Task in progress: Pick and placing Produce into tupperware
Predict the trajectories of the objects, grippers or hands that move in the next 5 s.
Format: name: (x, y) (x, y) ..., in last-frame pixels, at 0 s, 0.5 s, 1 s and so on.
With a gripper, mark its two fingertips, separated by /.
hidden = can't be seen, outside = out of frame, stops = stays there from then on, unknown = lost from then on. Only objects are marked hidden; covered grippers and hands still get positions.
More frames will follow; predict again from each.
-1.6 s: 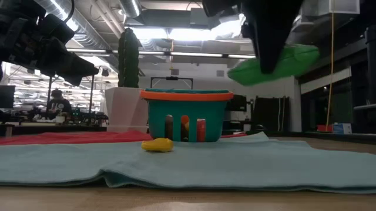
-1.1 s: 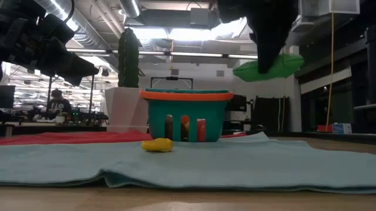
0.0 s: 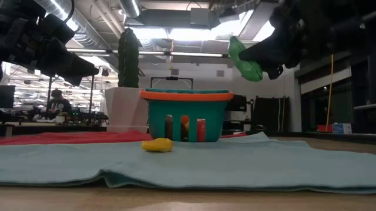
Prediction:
green toy vegetable: (245, 60) (226, 60) (208, 60) (195, 64) (188, 77) (183, 110) (182, 129) stops
robot's left gripper: (97, 73)/(93, 69) (97, 73)/(93, 69) (98, 73)/(93, 69) (98, 73)/(93, 69) (98, 73)/(93, 69) (98, 73)/(93, 69) (98, 73)/(93, 69) (98, 72)/(93, 69) (85, 41)/(76, 34) (82, 35)/(73, 26) (112, 32)/(105, 23)
robot's right gripper: (238, 59)/(237, 64) (240, 49)/(237, 54) (207, 51)/(207, 55) (186, 64)/(187, 67) (184, 76)/(182, 79) (182, 87)/(179, 91) (182, 79)/(178, 92) (198, 76)/(200, 83) (233, 63)/(226, 75) (247, 62)/(237, 75) (247, 61)/(237, 75)

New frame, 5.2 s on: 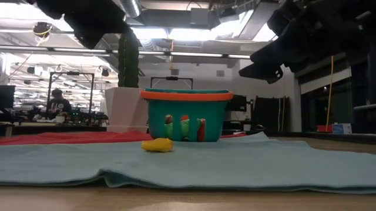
yellow toy squash: (157, 145) (157, 145) (157, 145) (157, 145) (157, 145) (157, 145) (157, 145) (157, 145) (158, 145) (162, 146) (173, 142)
robot's left gripper: (127, 29)/(122, 19) (141, 58)/(144, 50) (158, 73)/(164, 68) (152, 103)/(160, 98) (160, 121)/(168, 116) (158, 131)/(167, 127) (154, 134)/(163, 130) (145, 143)/(155, 139) (149, 148)/(159, 144) (151, 149)/(161, 146) (157, 147)/(158, 147)
robot's right gripper: (250, 63)/(239, 76) (251, 63)/(239, 73) (248, 66)/(237, 74) (249, 69)/(238, 76) (250, 70)/(238, 78) stops

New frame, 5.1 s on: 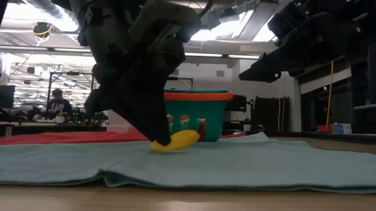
yellow toy squash: (176, 141) (187, 86) (173, 33) (162, 30) (161, 27) (165, 26) (165, 27) (164, 28) (169, 33) (186, 50) (202, 67)
robot's left gripper: (163, 144)/(163, 144) (175, 92)/(175, 92) (162, 39)/(162, 39) (152, 41)/(152, 41) (155, 38)/(155, 38) (160, 36)/(160, 36) (160, 38)/(160, 38) (159, 37)/(159, 37) (159, 33)/(158, 31) (139, 36)/(137, 32) (133, 47)/(132, 44)
robot's right gripper: (251, 72)/(239, 80) (251, 72)/(240, 81) (247, 58)/(237, 72) (241, 58)/(232, 72) (218, 23)/(211, 41) (169, 23)/(169, 39) (157, 14)/(158, 31) (157, 26)/(157, 28) (162, 27)/(162, 27) (178, 47)/(178, 47) (194, 66)/(194, 66)

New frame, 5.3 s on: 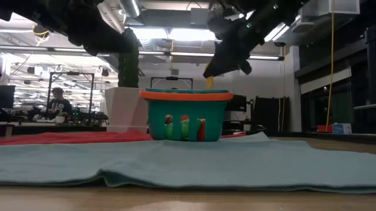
yellow toy squash: (210, 75) (200, 84) hidden hidden hidden hidden hidden hidden hidden hidden hidden
robot's left gripper: (132, 50)/(131, 47) (130, 54)/(129, 52) (127, 58)/(127, 57) (126, 60)/(126, 59) (125, 58)/(125, 57) (95, 13)/(91, 10) (96, 27)/(90, 24) (95, 40)/(88, 36) (85, 49)/(76, 46) (83, 52)/(77, 49) (100, 47)/(97, 46)
robot's right gripper: (206, 78)/(206, 78) (196, 85)/(196, 85) (201, 96)/(201, 96) (199, 95)/(202, 97) (197, 80)/(200, 83) (216, 56)/(216, 59) (267, 15)/(262, 20) (300, 29)/(294, 34) (301, 43)/(295, 47) (302, 49)/(296, 53) (302, 51)/(296, 54)

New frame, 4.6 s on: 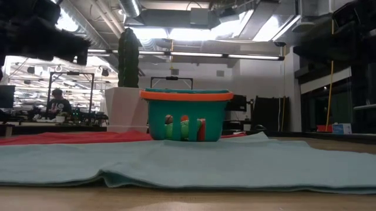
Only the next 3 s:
robot's left gripper: (88, 46)/(82, 44) (101, 48)/(99, 47) stops
robot's right gripper: (302, 48)/(296, 51) (302, 51)/(296, 54) (302, 51)/(296, 54) (304, 43)/(300, 46) (294, 57)/(292, 60) stops

